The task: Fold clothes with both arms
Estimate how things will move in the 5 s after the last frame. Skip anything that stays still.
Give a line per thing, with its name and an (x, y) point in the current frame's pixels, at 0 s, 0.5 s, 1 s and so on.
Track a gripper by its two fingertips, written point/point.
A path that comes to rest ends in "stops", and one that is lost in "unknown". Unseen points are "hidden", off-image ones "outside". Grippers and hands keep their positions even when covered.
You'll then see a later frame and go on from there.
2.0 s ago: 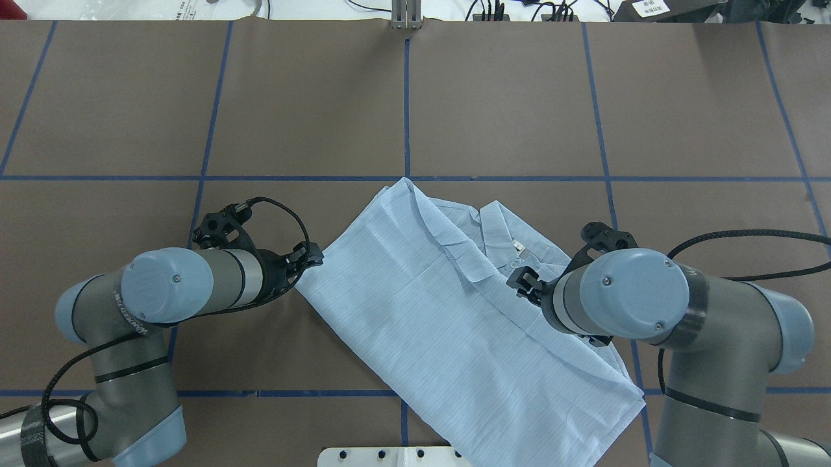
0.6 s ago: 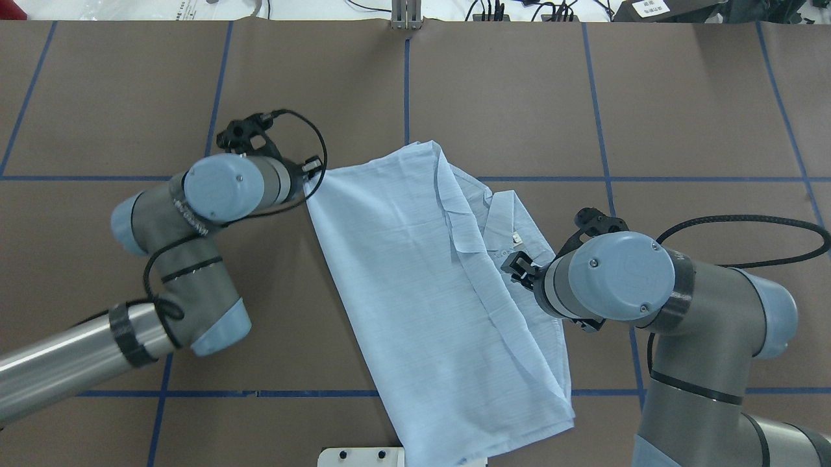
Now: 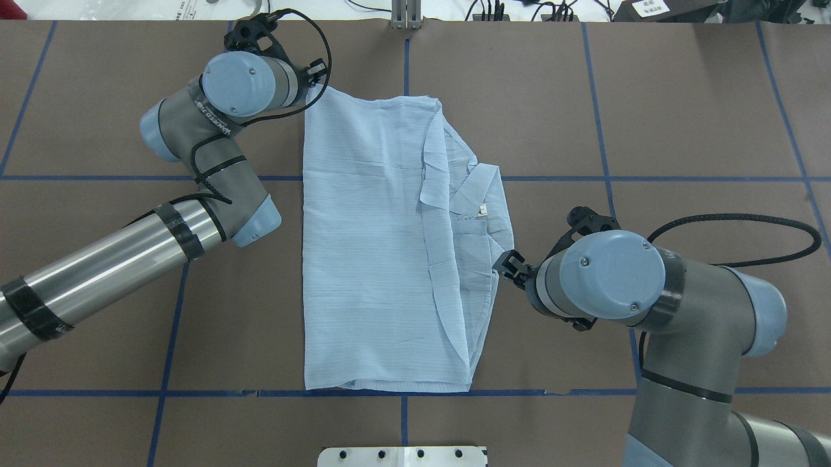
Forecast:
robot's left gripper: (308, 84)/(312, 82) (309, 92)/(336, 76) (289, 110)/(328, 86) (288, 113)/(328, 89) (288, 115)/(327, 91) (286, 116)/(325, 92) (287, 115)/(326, 91) (275, 125)/(314, 101) stops
robot's right gripper: (510, 278)/(556, 311) (475, 297)/(521, 326) (452, 346)/(504, 354) (454, 352)/(504, 344) (471, 320)/(519, 309) (490, 303)/(539, 294) (468, 300)/(518, 314) (439, 319)/(474, 359) (443, 342)/(467, 386) (449, 349)/(472, 392) (450, 360)/(472, 401)

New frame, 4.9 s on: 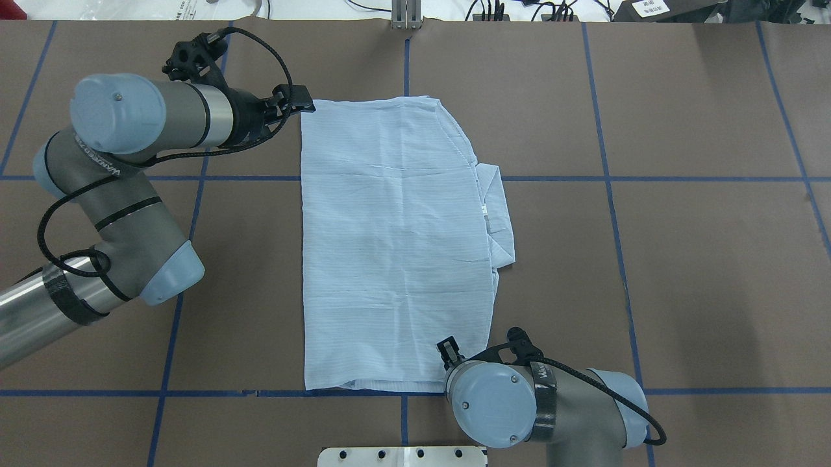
robot's left gripper: (272, 130)/(311, 106) (273, 131)/(312, 107) (273, 132)/(312, 108) (280, 142)/(317, 116) (304, 265)/(341, 235) (302, 376)/(335, 343) (300, 389)/(331, 359) (306, 392)/(331, 366) (313, 387)/(327, 372) (322, 378)/(322, 378) (329, 377)/(329, 376)
robot's right gripper: (450, 358)/(472, 399) (451, 364)/(470, 399) (457, 375)/(461, 381) (457, 375)/(457, 375) (460, 381)/(460, 381) (460, 385)/(460, 386) (462, 386)/(462, 386) (462, 386)/(462, 386) (462, 386)/(462, 386) (462, 387)/(462, 388) (463, 374)/(463, 375)

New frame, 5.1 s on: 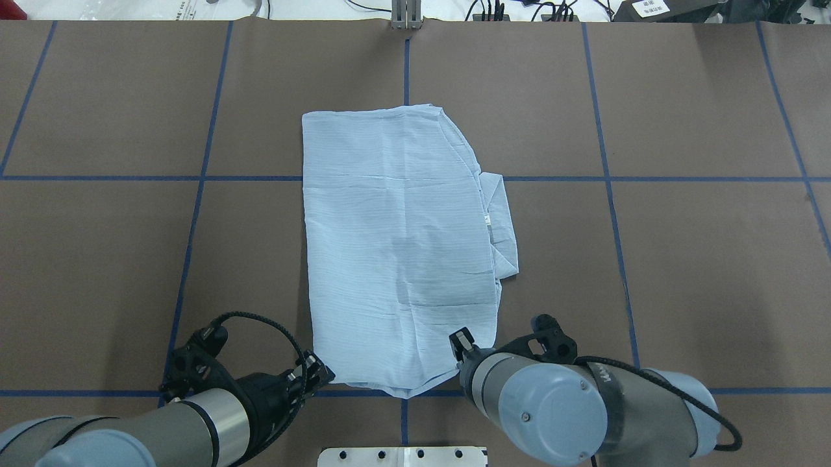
light blue shirt: (401, 250) (398, 218) (397, 203) (396, 190) (396, 181) (396, 176) (395, 173) stops
robot's left gripper: (329, 371)/(330, 371) (330, 286)/(330, 285) (321, 188)/(321, 188) (314, 144)/(314, 144) (312, 121)/(312, 121) (312, 117)/(312, 117) (306, 112)/(307, 111) (293, 109)/(308, 96) (289, 109)/(313, 91) (275, 118)/(305, 108) (220, 110)/(254, 110)
robot's right gripper: (463, 368)/(463, 368) (469, 290)/(469, 290) (455, 198)/(455, 198) (440, 141)/(440, 141) (439, 111)/(439, 111) (438, 106)/(438, 106) (436, 104)/(436, 105) (422, 86)/(434, 104) (415, 73)/(444, 106) (464, 94)/(503, 118) (572, 100)/(617, 118)

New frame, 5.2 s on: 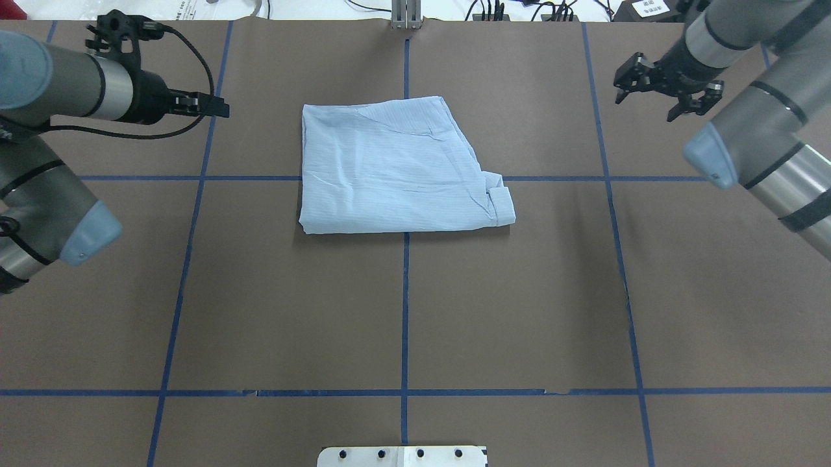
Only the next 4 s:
robot's left gripper: (186, 108)/(223, 111) (72, 110)/(116, 123) (1, 102)/(48, 122) outside/(29, 127) outside outside outside outside outside
robot's right gripper: (622, 102)/(669, 117) (738, 135)/(792, 144) (819, 171)/outside outside outside outside outside outside outside

